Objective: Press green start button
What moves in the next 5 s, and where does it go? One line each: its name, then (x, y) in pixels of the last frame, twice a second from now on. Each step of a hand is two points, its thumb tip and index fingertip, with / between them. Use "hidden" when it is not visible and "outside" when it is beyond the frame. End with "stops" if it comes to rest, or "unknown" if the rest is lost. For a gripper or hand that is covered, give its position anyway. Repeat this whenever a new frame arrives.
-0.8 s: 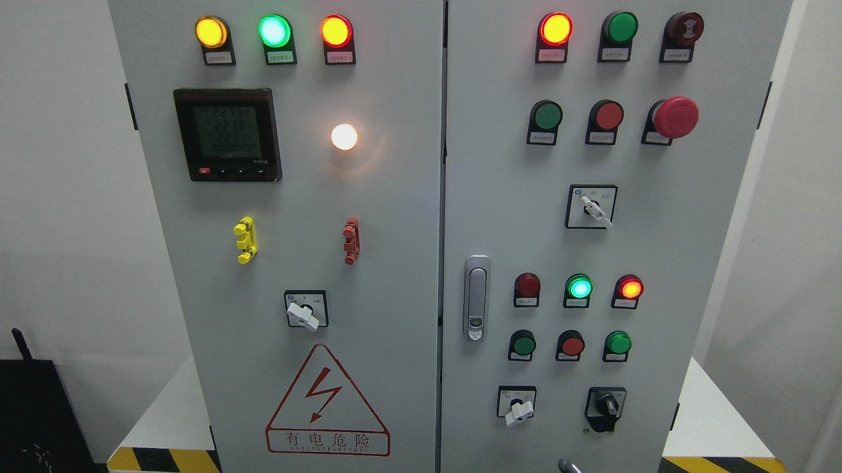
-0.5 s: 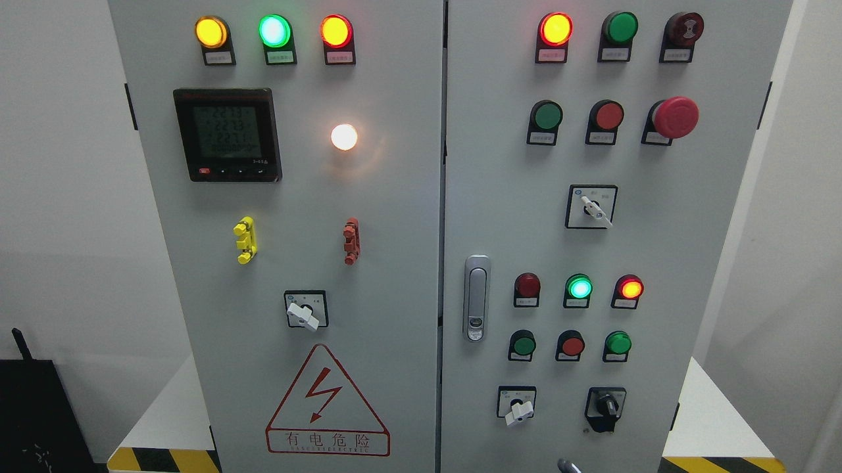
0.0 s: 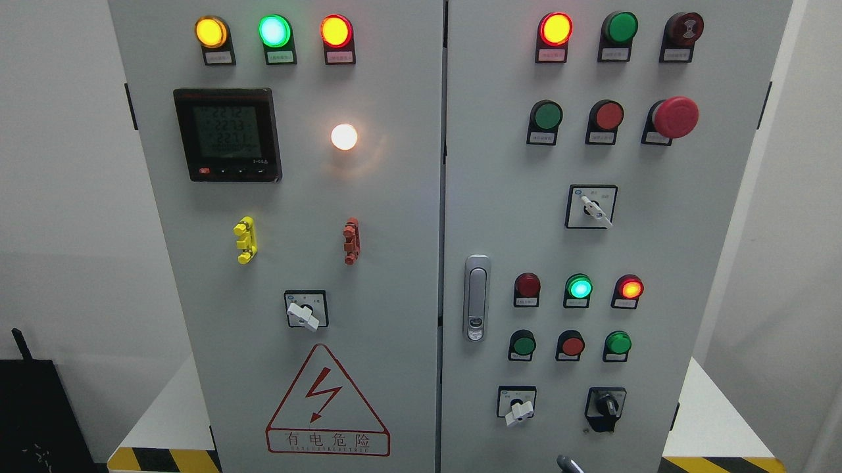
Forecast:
robot hand: (556, 472)/(560, 460) (552, 472)/(556, 436) (545, 472)/(555, 415) (537, 472)/(553, 395) (527, 468)/(552, 378) (524, 459)/(553, 369) (519, 448)/(548, 361) (512, 441)/(541, 353) (503, 436)/(531, 350) (498, 430)/(524, 346) (496, 428)/(522, 346)

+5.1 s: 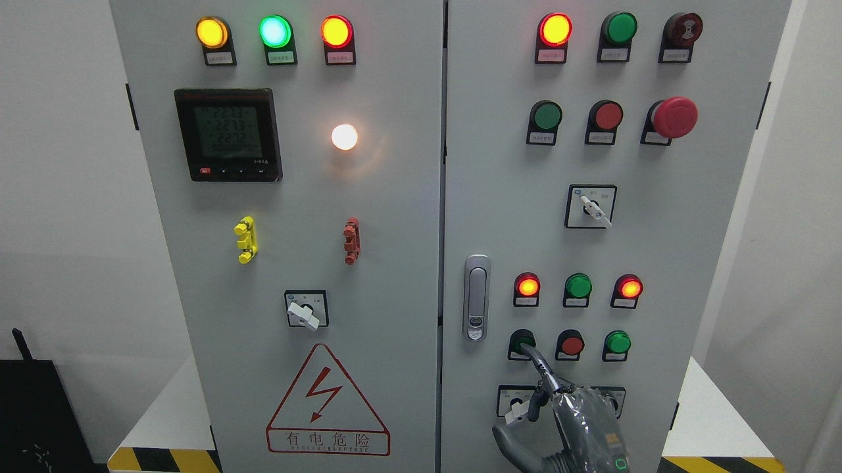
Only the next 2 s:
robot hand: (496, 428)/(522, 346) (498, 432)/(526, 348) (510, 440)/(535, 356) (534, 452)/(552, 373) (558, 464)/(570, 390)

